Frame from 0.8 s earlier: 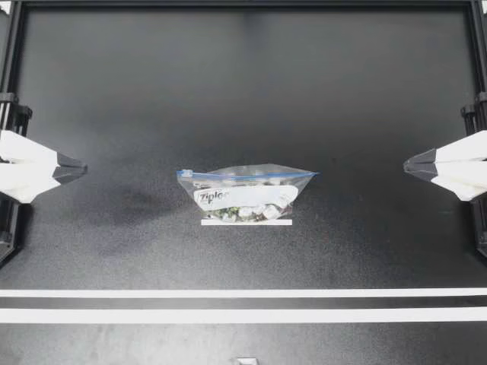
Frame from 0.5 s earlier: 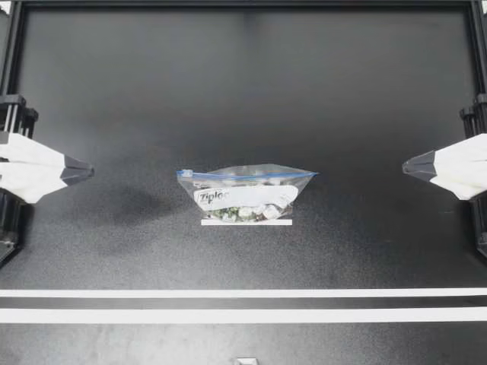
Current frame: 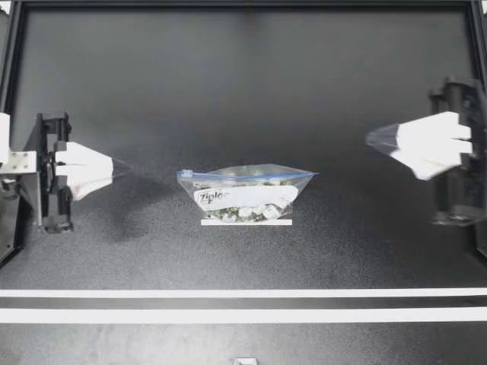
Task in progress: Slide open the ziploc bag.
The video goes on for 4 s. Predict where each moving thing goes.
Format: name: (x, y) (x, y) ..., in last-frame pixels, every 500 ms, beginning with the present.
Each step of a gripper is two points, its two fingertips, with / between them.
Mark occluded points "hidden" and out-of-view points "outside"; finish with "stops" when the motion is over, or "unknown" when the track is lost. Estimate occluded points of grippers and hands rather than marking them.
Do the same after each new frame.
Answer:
left gripper: (132, 167)/(132, 170) (161, 167)/(162, 184) (189, 167)/(192, 198) (187, 173)/(188, 189) (185, 177)/(185, 182) (185, 178)/(185, 182) (188, 178)/(188, 182) stops
right gripper: (366, 137)/(366, 141) (288, 132)/(287, 146) (211, 126)/(208, 151) (196, 146)/(195, 171) (184, 164)/(184, 186) (185, 172)/(185, 182) (200, 177)/(200, 182) (228, 178)/(228, 183) (248, 177)/(248, 182)

